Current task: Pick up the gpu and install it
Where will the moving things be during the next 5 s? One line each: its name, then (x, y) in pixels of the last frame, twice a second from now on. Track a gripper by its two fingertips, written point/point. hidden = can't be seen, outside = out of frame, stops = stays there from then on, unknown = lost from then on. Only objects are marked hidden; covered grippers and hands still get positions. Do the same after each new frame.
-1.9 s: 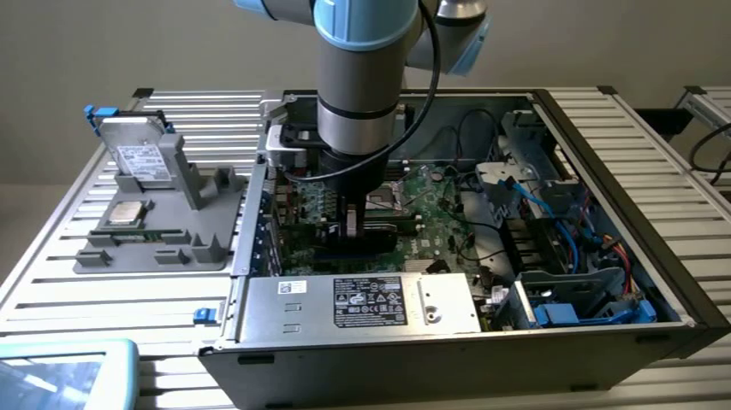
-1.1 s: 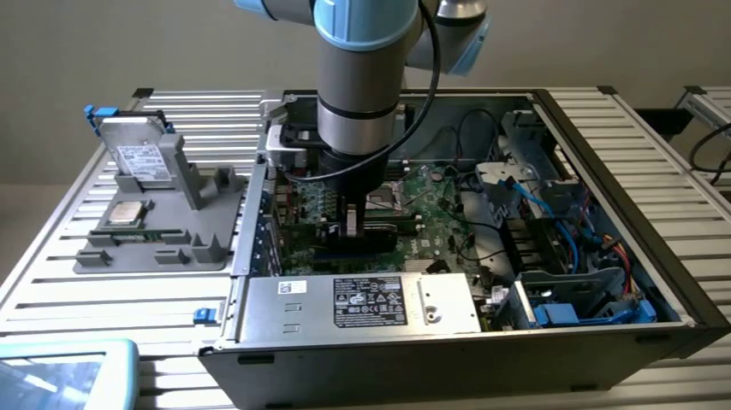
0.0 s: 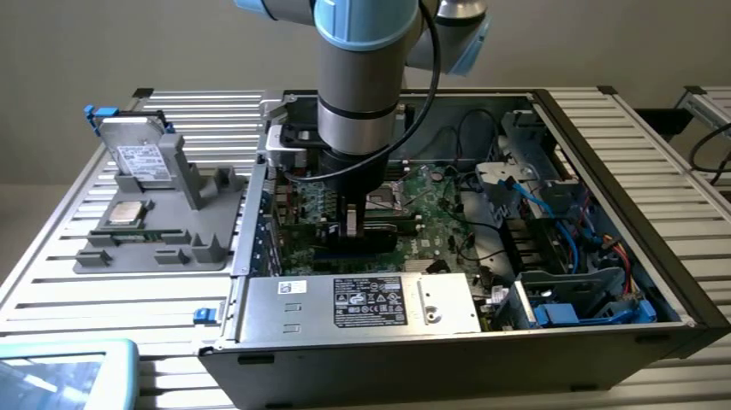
black and green graphics card: (342, 239) (342, 238) (342, 238) (343, 237) (346, 232) (348, 228) (349, 225) (349, 224) stops
gripper: (346, 235)/(346, 246) (346, 234)/(346, 245) (346, 234)/(346, 245) (346, 233)/(346, 244) (348, 231)/(348, 241) (350, 224)/(350, 235) (350, 223)/(350, 233) (350, 223)/(351, 233) (350, 223)/(351, 233) (352, 223)/(352, 233) (358, 220)/(359, 231)

